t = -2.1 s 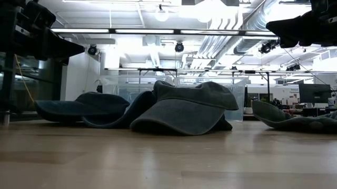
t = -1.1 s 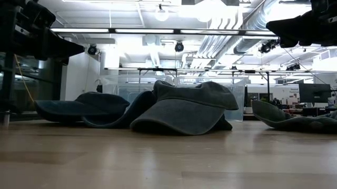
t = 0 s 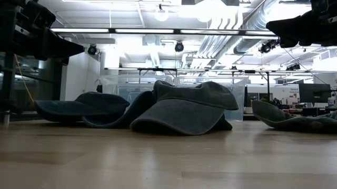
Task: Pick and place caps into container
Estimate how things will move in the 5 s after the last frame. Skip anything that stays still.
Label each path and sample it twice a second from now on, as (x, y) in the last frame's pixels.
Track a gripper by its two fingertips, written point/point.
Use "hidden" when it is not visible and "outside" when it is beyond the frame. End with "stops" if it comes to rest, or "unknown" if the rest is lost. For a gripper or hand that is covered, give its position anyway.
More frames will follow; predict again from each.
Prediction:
robot's left gripper: (84, 53)/(84, 53) (84, 53)/(84, 53) (85, 53)/(85, 53) (87, 54)/(87, 54) (91, 58)/(87, 52) (89, 57)/(88, 49) (84, 65)/(89, 57) (87, 63)/(94, 59) (85, 83)/(93, 79) (88, 96)/(96, 93) (90, 97)/(98, 91)

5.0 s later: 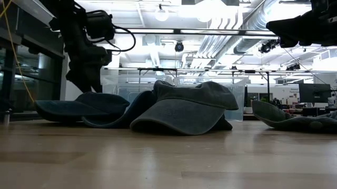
blue baseball cap: (83, 108) (83, 108) (81, 109) (81, 103) (87, 83) (94, 60) (108, 49) (123, 40) (128, 50) (133, 63) (138, 76)
robot's left gripper: (90, 97)/(98, 91) (93, 98)/(99, 96) (93, 103)/(97, 103) (91, 99)/(91, 99) (97, 71)/(97, 71) (106, 50)/(106, 50) (120, 37)/(120, 37) (132, 30)/(132, 30) (134, 41)/(134, 41) (144, 61)/(144, 61) (146, 72)/(146, 72)

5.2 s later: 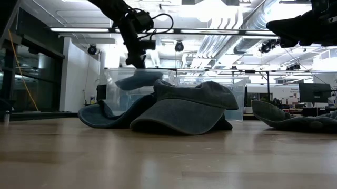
blue baseball cap: (140, 81) (138, 83) (138, 85) (139, 90) (140, 95) (141, 100) stops
robot's left gripper: (143, 74)/(143, 74) (142, 76)/(142, 76) (143, 76)/(143, 76) (142, 76)/(142, 77) (140, 66)/(138, 70) (132, 46)/(132, 46) (107, 50)/(110, 46) (85, 84)/(96, 82) (91, 101)/(105, 96) (94, 104)/(109, 100) (98, 113)/(113, 109)

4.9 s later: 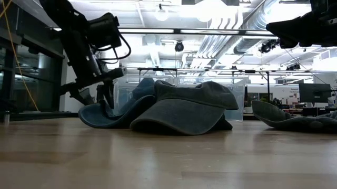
dark blue baseball cap: (122, 113) (122, 114) (113, 110) (106, 81) (112, 50) (117, 40) (119, 35) (118, 36) (120, 44) (124, 42) (125, 40)
robot's left gripper: (97, 111)/(112, 107) (101, 115)/(108, 113) (100, 112)/(101, 112) (102, 66)/(102, 66) (115, 33)/(115, 33) (129, 21)/(129, 22) (123, 4)/(123, 5) (121, 21)/(121, 22) (125, 26)/(126, 26) (129, 23)/(129, 23) (130, 23)/(130, 23)
robot's right gripper: (269, 26)/(267, 27) (269, 26)/(267, 27) (269, 26)/(267, 27) (269, 26)/(267, 27) (269, 26)/(267, 27) (269, 26)/(267, 27) (270, 17)/(268, 17) (255, 21)/(255, 21) (211, 28)/(212, 27) (178, 31)/(178, 29) (164, 35)/(164, 33)

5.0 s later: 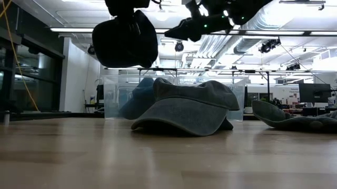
dark blue baseball cap: (125, 40) (126, 40) (126, 40) (128, 40) (134, 40) (139, 38) (142, 38) (146, 44) (153, 49) (155, 36) (156, 20)
robot's left gripper: (130, 23)/(130, 23) (130, 22)/(130, 23) (130, 23)/(130, 23) (131, 23)/(132, 24) (137, 21)/(137, 22) (143, 20)/(143, 20) (146, 20)/(146, 20) (144, 16)/(146, 20) outside outside (132, 15)/(135, 15)
robot's right gripper: (164, 35)/(164, 33) (160, 36)/(160, 35) (155, 39)/(154, 39) (153, 38)/(151, 37) (152, 36)/(150, 35) (151, 35)/(149, 35) (150, 39)/(150, 39) (150, 43)/(150, 43) (151, 43)/(151, 43) (156, 17)/(156, 17) outside

